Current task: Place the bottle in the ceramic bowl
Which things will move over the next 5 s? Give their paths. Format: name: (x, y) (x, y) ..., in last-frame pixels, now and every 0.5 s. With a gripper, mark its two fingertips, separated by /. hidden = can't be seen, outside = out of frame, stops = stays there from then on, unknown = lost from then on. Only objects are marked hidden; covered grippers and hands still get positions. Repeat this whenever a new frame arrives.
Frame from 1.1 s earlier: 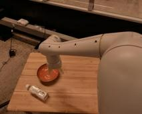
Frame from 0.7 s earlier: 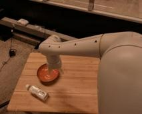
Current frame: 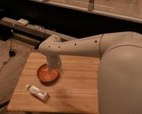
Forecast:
robot's right gripper: (50, 75)/(64, 73) (50, 75)/(64, 73) (50, 75)/(64, 73) (47, 76)/(61, 73) (36, 85)/(49, 77) (30, 94)/(41, 82) (29, 95)/(39, 84) (29, 97)/(39, 86) (30, 98)/(39, 87) (31, 99)/(39, 87) (34, 94)/(36, 91)

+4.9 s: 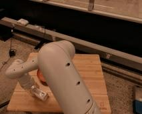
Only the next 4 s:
small plastic bottle with white label: (38, 92) (36, 88) (35, 81) (35, 73) (38, 69) (42, 68) (44, 69) (46, 70) (48, 71)
robot's right gripper: (33, 95)/(36, 90) (32, 89)/(33, 88) (32, 79)/(33, 78) (32, 72)/(33, 71) (36, 67)/(37, 66) (39, 67)/(42, 65) (39, 68)/(49, 63) (38, 69)/(51, 63) (39, 68)/(51, 63)

